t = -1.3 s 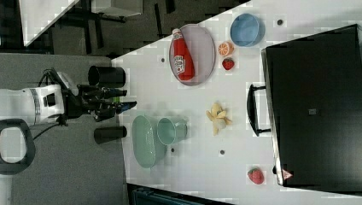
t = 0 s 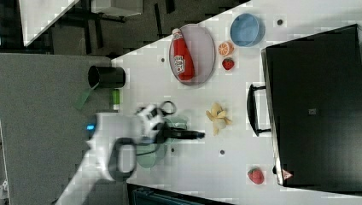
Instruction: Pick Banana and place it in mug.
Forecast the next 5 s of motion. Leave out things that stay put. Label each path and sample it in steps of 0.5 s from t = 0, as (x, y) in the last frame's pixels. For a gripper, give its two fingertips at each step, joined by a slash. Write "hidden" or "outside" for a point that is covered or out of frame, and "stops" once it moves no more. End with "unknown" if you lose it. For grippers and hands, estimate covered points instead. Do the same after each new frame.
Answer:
peeled toy banana: (218, 118) (220, 119) (223, 119) (221, 118) (201, 123) (174, 130) (157, 136) (147, 139) (156, 135) (164, 131) (169, 129)
black robot gripper: (205, 135)/(201, 134) (215, 127)/(211, 126) (225, 119)/(221, 117) (226, 116)/(222, 114) (206, 120)/(202, 119) (179, 128)/(174, 126) (161, 134)/(157, 133) (151, 138)/(147, 137) (158, 134)/(155, 133) (164, 130)/(162, 129) (163, 127)/(158, 124)

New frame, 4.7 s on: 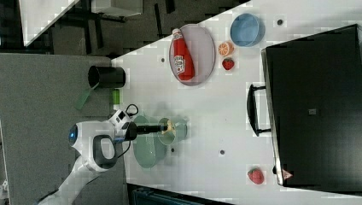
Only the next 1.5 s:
black robot gripper: (167, 129)/(165, 127) (161, 129)/(154, 123) (156, 134)/(142, 120) (152, 138)/(132, 117)

